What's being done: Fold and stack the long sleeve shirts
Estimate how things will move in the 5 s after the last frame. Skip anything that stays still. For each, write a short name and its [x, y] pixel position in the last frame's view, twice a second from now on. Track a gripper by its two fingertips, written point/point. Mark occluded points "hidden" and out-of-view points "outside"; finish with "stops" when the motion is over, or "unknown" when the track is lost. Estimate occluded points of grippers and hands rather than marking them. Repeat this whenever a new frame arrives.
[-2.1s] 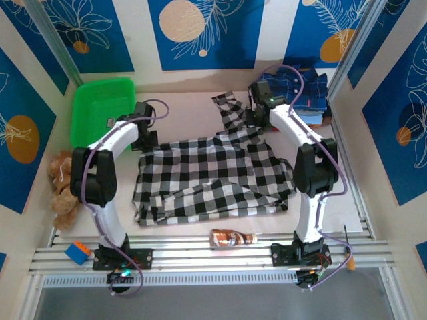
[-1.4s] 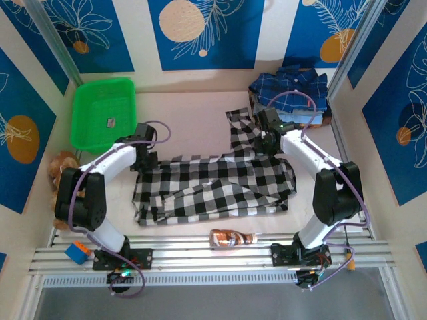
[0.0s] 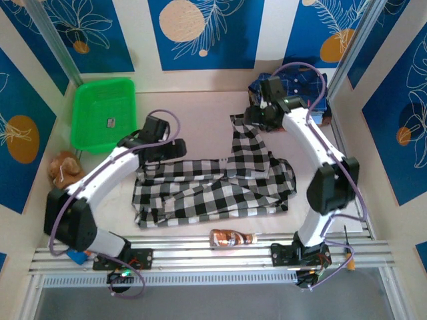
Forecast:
black and white checkered shirt: [219, 185] [219, 185] [219, 184] [215, 179] [206, 166] [200, 165] [198, 167] stops
robot's left gripper: [162, 154]/[182, 150] [182, 165]/[200, 160] [180, 171]/[197, 165] [179, 168]/[195, 162] [166, 154]/[181, 145] [166, 149]/[181, 140] [155, 133]/[170, 120] [147, 145]/[163, 133] [145, 158]/[161, 146] [145, 159]/[162, 148] [143, 161]/[161, 151]
robot's right gripper: [250, 120]/[267, 122] [229, 121]/[244, 121] [233, 126]/[245, 126] [238, 124]/[238, 124] [232, 98]/[232, 98] [216, 117]/[216, 117] [194, 139]/[194, 139] [181, 143]/[181, 143] [187, 169]/[187, 169] [196, 167]/[196, 167] [182, 158]/[186, 157]

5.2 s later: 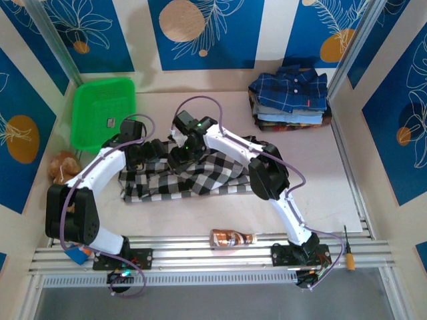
robot's left gripper: [142, 161]/[160, 151] [157, 155]/[173, 150] [175, 160]/[187, 161] [174, 163]/[185, 165] [181, 162]/[183, 162] [177, 160]/[186, 162] [178, 159]/[188, 160] [182, 159]/[188, 160] [182, 159]/[183, 160] [163, 144]/[164, 144] [148, 144]/[149, 144]
robot's right gripper: [173, 166]/[184, 162] [204, 151]/[222, 150] [214, 160]/[233, 161] [214, 160]/[234, 161] [214, 160]/[233, 161] [214, 158]/[232, 159] [214, 158]/[232, 159] [214, 158]/[232, 159] [214, 158]/[232, 159] [212, 158]/[230, 159] [208, 157]/[224, 158]

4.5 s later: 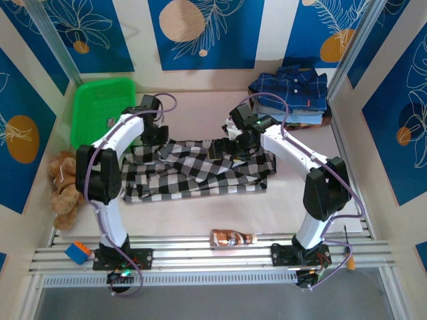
black and white checkered shirt: [197, 169] [197, 169] [197, 169] [197, 169] [197, 169] [197, 169] [192, 166] [186, 160] [185, 159] [185, 158] [200, 151]
robot's left gripper: [163, 144]/[163, 144] [148, 144]/[149, 144] [142, 147]/[142, 147] [140, 152]/[142, 152] [144, 145]/[162, 144] [161, 155]/[173, 154] [150, 171]/[163, 168] [154, 185]/[169, 178] [146, 176]/[164, 165] [139, 184]/[154, 178] [164, 191]/[177, 185]
robot's right gripper: [212, 158]/[230, 159] [208, 157]/[224, 158] [206, 159]/[220, 160] [213, 160]/[227, 163] [218, 161]/[233, 163] [227, 155]/[230, 156] [225, 147]/[228, 149] [202, 113]/[205, 118] [198, 100]/[204, 109] [192, 168]/[197, 170] [213, 155]/[219, 157]

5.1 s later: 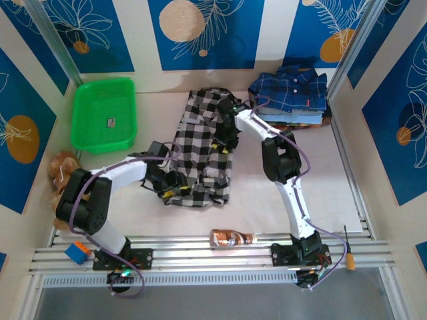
black and white checkered shirt: [204, 149] [205, 148] [206, 148] [206, 148] [206, 148] [206, 148] [206, 148] [207, 142] [207, 125] stops
robot's left gripper: [173, 194]/[186, 188] [161, 187]/[177, 178] [168, 193]/[180, 186] [170, 195]/[180, 189] [164, 193]/[176, 186] [168, 193]/[179, 188] [175, 192]/[176, 192] [178, 174]/[178, 173] [177, 138]/[177, 138] [180, 125]/[180, 125] [183, 123]/[184, 123]
robot's right gripper: [217, 148]/[223, 151] [214, 149]/[229, 154] [225, 192]/[238, 196] [223, 193]/[234, 197] [223, 194]/[233, 197] [223, 194]/[233, 197] [228, 197]/[228, 197] [223, 178]/[223, 178] [227, 140]/[227, 140] [232, 127]/[232, 127] [233, 126]/[233, 126]

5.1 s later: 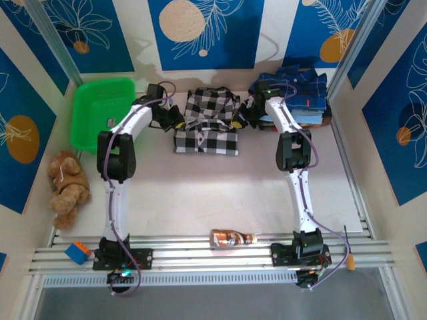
black and white checkered shirt: [208, 122] [208, 122] [208, 122] [208, 124] [207, 132] [205, 140] [201, 145] [201, 145] [205, 149] [217, 159] [224, 161]
robot's left gripper: [184, 124]/[184, 123] [176, 111]/[188, 98] [179, 119]/[187, 114] [196, 141]/[201, 138] [193, 143]/[201, 140] [169, 129]/[183, 122] [158, 150]/[171, 138] [161, 162]/[169, 149] [164, 165]/[171, 153] [173, 159]/[176, 156] [181, 163]/[183, 161]
robot's right gripper: [232, 125]/[232, 125] [229, 99]/[237, 109] [219, 120]/[224, 124] [218, 137]/[222, 140] [217, 145]/[220, 148] [180, 164]/[186, 170] [184, 126]/[188, 130] [189, 143]/[191, 145] [197, 150]/[199, 151] [204, 162]/[209, 165] [209, 141]/[217, 146]

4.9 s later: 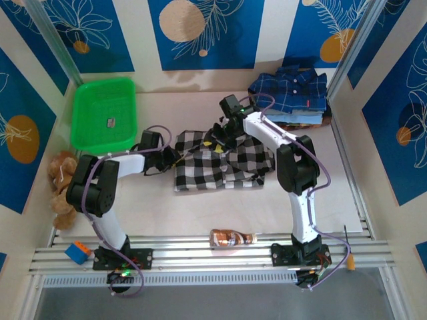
robot's left gripper: [179, 160]/[181, 158] [178, 169]/[186, 162] [183, 139]/[193, 135] [200, 145]/[211, 147] [200, 144]/[209, 148] [205, 140]/[211, 143] [206, 139]/[207, 139] [201, 128]/[202, 128] stops
robot's right gripper: [206, 145]/[214, 149] [219, 142]/[223, 144] [221, 146]/[224, 148] [222, 145]/[225, 147] [224, 149]/[227, 151] [224, 151]/[227, 153] [223, 150]/[226, 152] [217, 139]/[220, 142] [210, 135]/[215, 140] [204, 133]/[209, 141] [202, 131]/[205, 140]

